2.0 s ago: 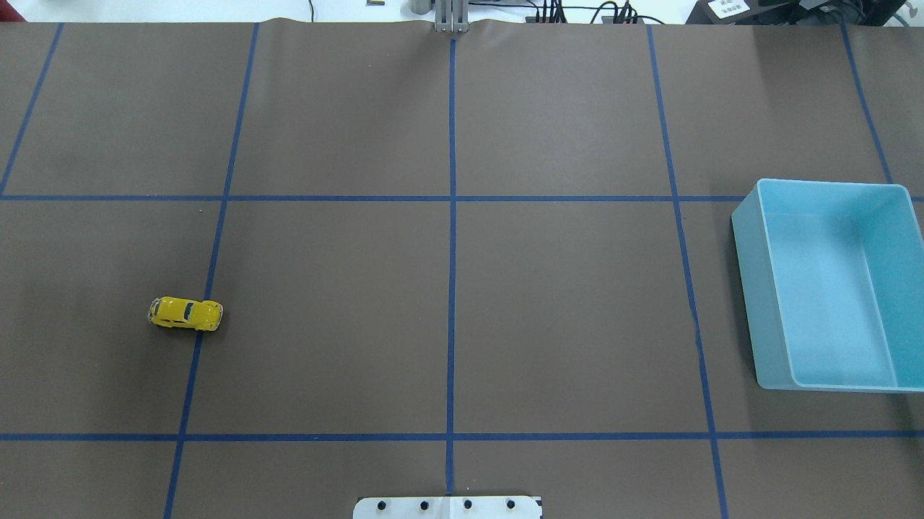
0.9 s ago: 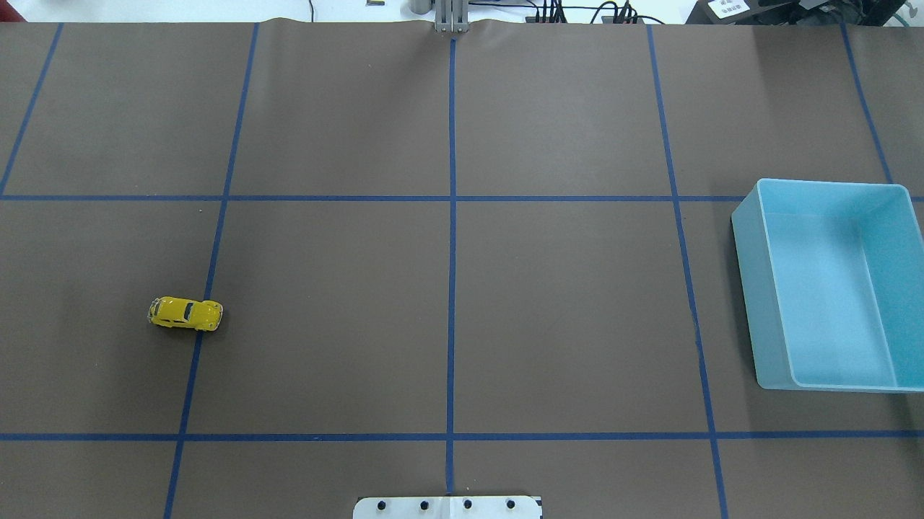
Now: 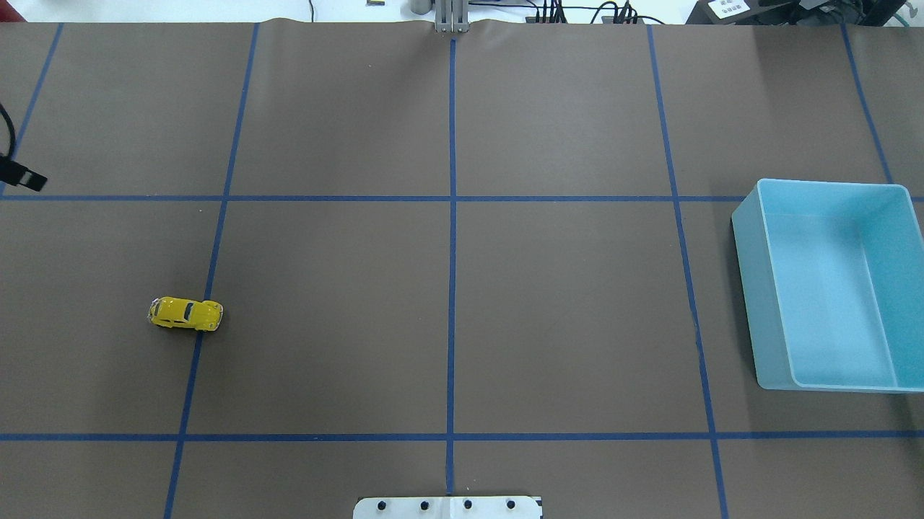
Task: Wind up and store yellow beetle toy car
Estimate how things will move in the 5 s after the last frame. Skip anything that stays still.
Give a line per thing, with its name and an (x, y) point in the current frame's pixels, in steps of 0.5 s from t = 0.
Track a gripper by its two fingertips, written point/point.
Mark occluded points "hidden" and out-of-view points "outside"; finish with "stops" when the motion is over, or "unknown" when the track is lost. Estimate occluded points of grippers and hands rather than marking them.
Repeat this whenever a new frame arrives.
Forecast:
robot's left gripper: outside/(33, 179) (52, 189)/(86, 218) (104, 210)/(121, 254) (106, 209)/(110, 261) (108, 220)/(112, 271) (154, 238)/(152, 290) (191, 272)/(185, 323) (193, 277)/(186, 327) (188, 283)/(182, 329) (185, 291)/(181, 327) (184, 294)/(180, 327)

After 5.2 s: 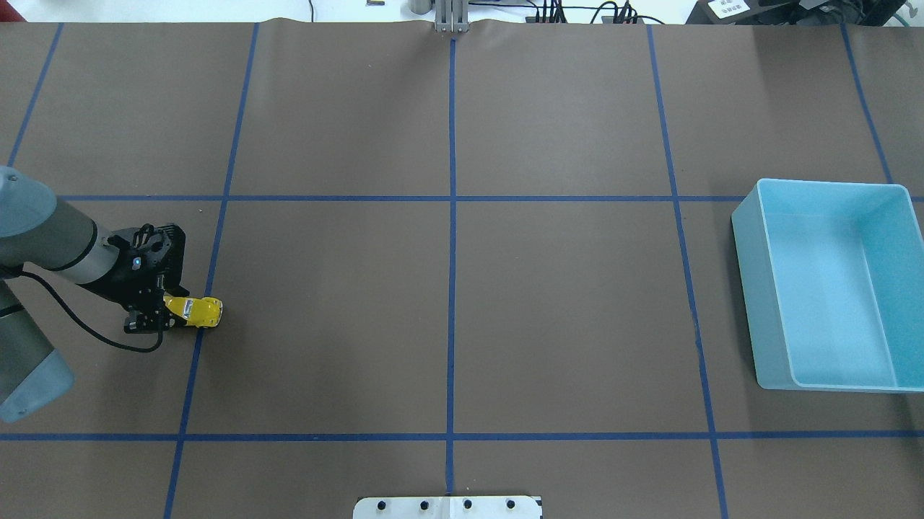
yellow beetle toy car: (186, 311) (185, 311) (197, 309) (210, 306) (217, 309) (210, 319) (200, 322) (190, 321) (181, 320) (175, 318) (168, 316)
robot's left gripper: (184, 296)/(181, 325) (183, 299)/(180, 324) (195, 294)/(191, 319) (211, 287)/(209, 312) (217, 297)/(213, 321) (209, 305)/(203, 329) (197, 310)/(189, 334) (183, 307)/(176, 331) (179, 307)/(172, 331) (178, 308)/(170, 332) (169, 303)/(162, 327)

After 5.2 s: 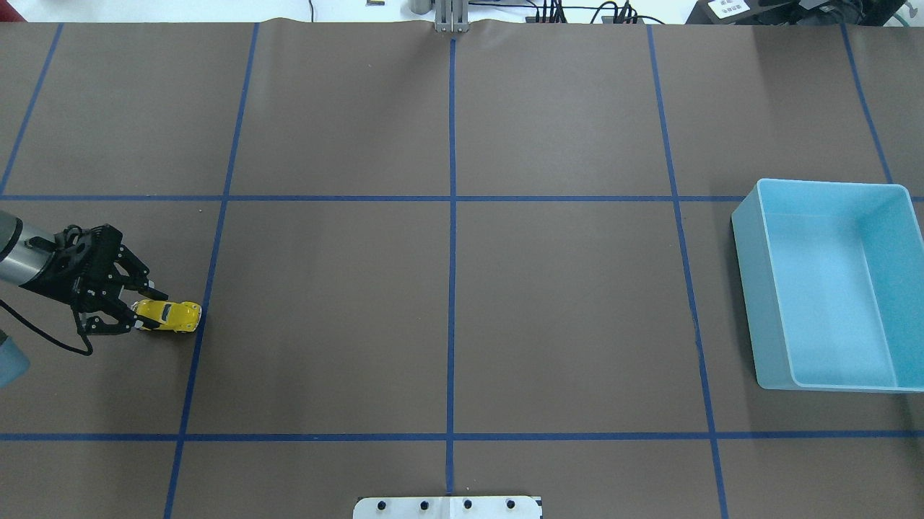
yellow beetle toy car: (166, 316) (156, 313) (144, 312) (128, 313) (115, 312) (103, 310) (109, 309) (128, 310) (148, 311) (316, 323) (487, 333)
robot's left gripper: (165, 302)/(157, 326) (156, 300)/(148, 323) (141, 298)/(132, 322) (127, 300)/(118, 323) (111, 298)/(102, 322) (99, 295)/(90, 319) (86, 294)/(77, 318) (76, 293)/(67, 316) (71, 277)/(52, 325) (65, 271)/(47, 321) (56, 255)/(45, 302)

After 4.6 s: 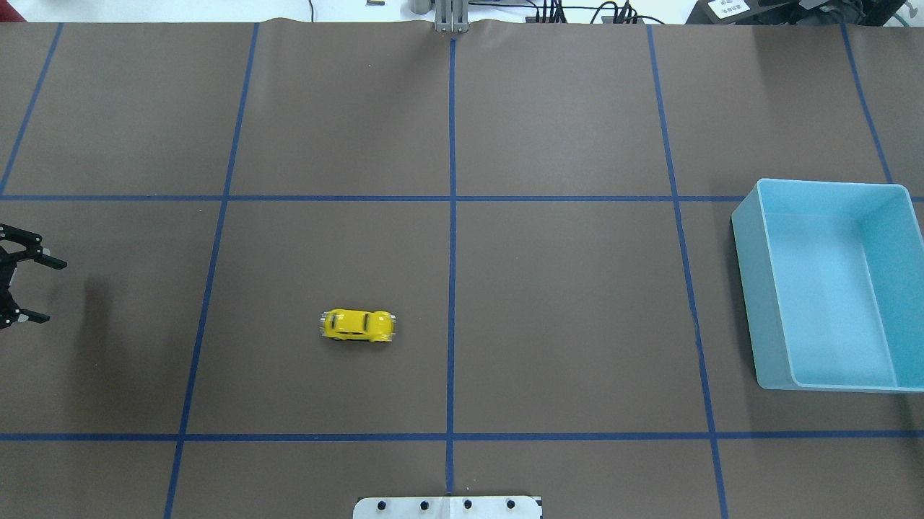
yellow beetle toy car: (358, 326) (523, 335) (611, 339) (628, 340) stops
robot's left gripper: (63, 269)/(46, 319) (50, 249)/(43, 293) outside outside outside outside outside outside outside outside outside
robot's right gripper: outside outside outside outside outside outside (888, 161)/outside (754, 200)/(792, 157) (691, 256)/(705, 204) (652, 306)/(656, 251) (640, 349)/(640, 293)

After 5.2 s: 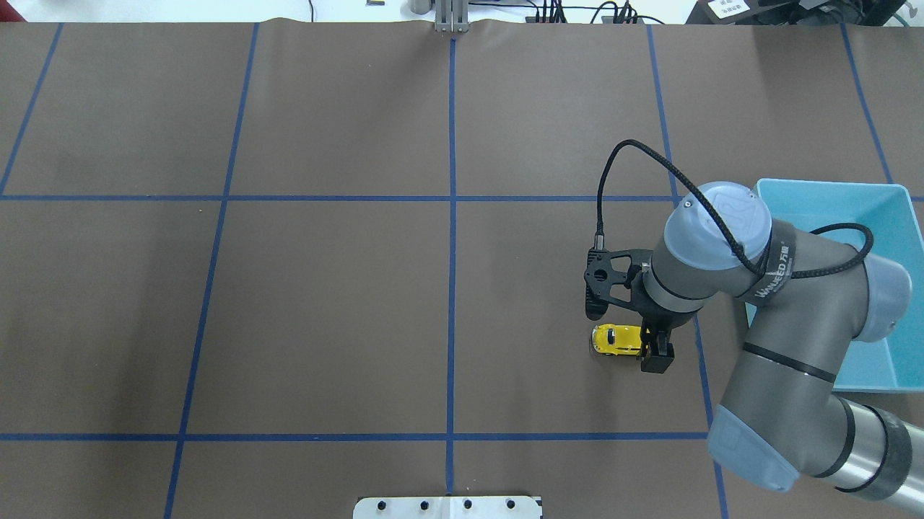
yellow beetle toy car: (628, 340) (628, 340) (628, 340) (628, 339) (630, 330) (652, 296) (731, 274) (813, 263) (809, 277) (812, 282) (822, 280)
robot's right gripper: (644, 356)/(643, 300) (645, 369)/(643, 314) (648, 371)/(645, 317) (647, 366)/(645, 314) (646, 352)/(644, 315) (667, 310)/(668, 280) (744, 288)/(744, 256) (858, 279)/(857, 247) (866, 284)/(865, 253) (857, 290)/(855, 238) (921, 241)/outside

